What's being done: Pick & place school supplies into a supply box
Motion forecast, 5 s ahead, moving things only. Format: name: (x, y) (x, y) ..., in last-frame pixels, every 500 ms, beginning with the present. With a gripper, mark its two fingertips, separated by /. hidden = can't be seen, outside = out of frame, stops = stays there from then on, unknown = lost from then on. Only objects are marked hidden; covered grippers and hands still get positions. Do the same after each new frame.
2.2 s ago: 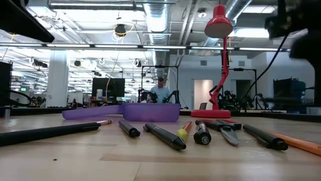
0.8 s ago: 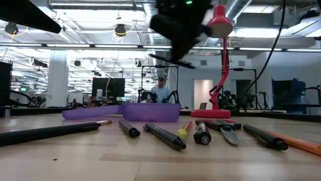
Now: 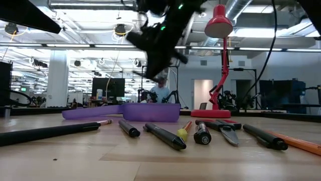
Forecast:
black pen: (147, 77) (151, 97) hidden hidden hidden hidden hidden hidden hidden hidden hidden
tan wooden pencil: (63, 128) (63, 128) (63, 128) (63, 128) (63, 128) (51, 128) (5, 127) hidden hidden hidden hidden
robot's left gripper: (60, 31)/(58, 30) (59, 33)/(57, 32) (55, 47)/(53, 47) (90, 73)/(91, 72) (104, 111)/(106, 112) (106, 126)/(108, 128) (98, 116)/(99, 119) (60, 105)/(56, 107) (70, 110)/(69, 111) (71, 117)/(74, 117) (73, 120)/(82, 120)
robot's right gripper: (147, 79)/(147, 79) (147, 94)/(150, 94) (143, 80)/(152, 81) (170, 45)/(177, 44) (203, 19)/(208, 20) (213, 8)/(217, 12) (212, 10)/(216, 13) (212, 10)/(216, 13) (214, 8)/(218, 11) (219, 5)/(222, 9) (219, 6)/(222, 10)

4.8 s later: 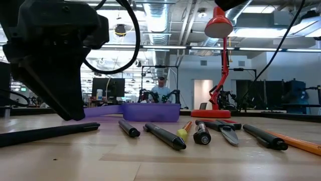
black pen: (45, 133) (47, 133) (46, 132) (41, 129) (45, 117) (59, 88) (104, 72) (143, 85) (148, 90) (151, 91) (154, 113)
robot's left gripper: (72, 120)/(80, 119) (73, 131)/(79, 132) (51, 148)/(54, 153) (35, 147)/(33, 150) (47, 132)/(47, 132) (65, 88)/(65, 89) (115, 70)/(116, 70) (153, 87)/(153, 87) (154, 91)/(156, 91) (157, 91)/(159, 92) (155, 90)/(161, 92)
robot's right gripper: (219, 6)/(222, 9) (219, 6)/(222, 10) (219, 6)/(223, 10) (218, 8)/(221, 11) (218, 8)/(221, 11) (215, 10)/(219, 13) (213, 11)/(217, 14) (215, 10)/(219, 13) (222, 12)/(225, 13) stops

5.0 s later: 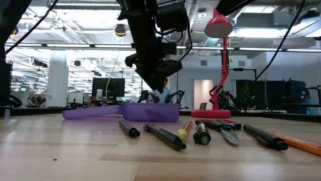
orange pencil: (297, 143) (297, 143) (297, 143) (297, 143) (297, 143) (297, 143) (297, 143) (296, 143) (293, 140) (287, 132) (267, 113)
black pen: (165, 136) (165, 136) (165, 136) (165, 136) (165, 136) (165, 136) (165, 136) (156, 136) (141, 136) (136, 136) (136, 136)
pencil with yellow eraser cap: (185, 131) (185, 131) (185, 131) (185, 131) (185, 131) (185, 131) (185, 131) (175, 131) (157, 131) (149, 131) (149, 131)
black-capped marker: (202, 134) (202, 134) (202, 134) (202, 134) (202, 134) (202, 134) (202, 134) (191, 134) (170, 133) (162, 133) (162, 133)
red and grey scissors: (223, 129) (223, 129) (223, 129) (223, 129) (223, 129) (223, 129) (223, 129) (210, 128) (190, 127) (187, 127) (187, 127)
black pen: (265, 137) (265, 137) (265, 137) (265, 137) (265, 137) (265, 137) (265, 137) (257, 138) (246, 140) (249, 140) (249, 140)
robot's left gripper: (155, 90)/(161, 92) (143, 65)/(144, 72) (85, 26)/(79, 33) outside outside outside outside outside stops
robot's right gripper: (220, 13)/(223, 15) (218, 14)/(221, 16) (227, 18)/(232, 27) (276, 90)/(286, 93) (286, 109)/(300, 111) (279, 121)/(293, 123) (297, 135)/(311, 136) outside outside outside outside

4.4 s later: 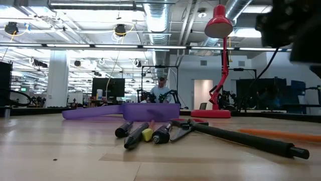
orange pencil: (291, 136) (271, 117) (251, 98) (231, 79) (161, 64) (153, 78) hidden hidden hidden hidden hidden
robot's right gripper: outside outside (283, 95)/(283, 95) (222, 80)/(222, 80) (159, 64)/(159, 64) (152, 80)/(152, 80) (149, 96)/(151, 96) (147, 94)/(156, 93) (148, 94)/(157, 93) (150, 45)/(157, 44) outside

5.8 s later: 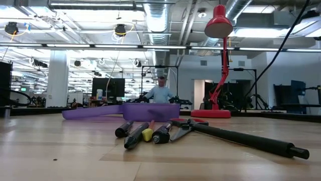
tan wooden pencil: hidden hidden hidden hidden hidden hidden hidden (38, 132) (64, 124) (60, 103) (89, 63)
black pen: (124, 129) (124, 129) (124, 129) (124, 129) (124, 129) (124, 129) (124, 129) (124, 129) (132, 129) stops
robot's left gripper: outside outside outside outside outside outside outside (2, 150)/outside (33, 130)/(33, 130) (28, 100)/(28, 100) (72, 64)/(72, 64)

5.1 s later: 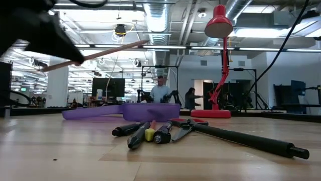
tan wooden pencil: (94, 55) (182, 99) (191, 107) (194, 112) (196, 115) stops
robot's left gripper: (84, 60)/(84, 60) (118, 74)/(118, 74) (123, 75)/(123, 75) (107, 71)/(107, 71) outside outside outside outside (6, 77)/outside (13, 78)/(6, 85) (17, 75)/(10, 82)
robot's right gripper: outside outside outside (210, 9)/(215, 8) (200, 64)/(206, 57) (180, 61)/(184, 57) (184, 83)/(184, 80) (183, 89)/(183, 89) (188, 98)/(187, 98) (184, 106)/(184, 104) (186, 110)/(185, 109)

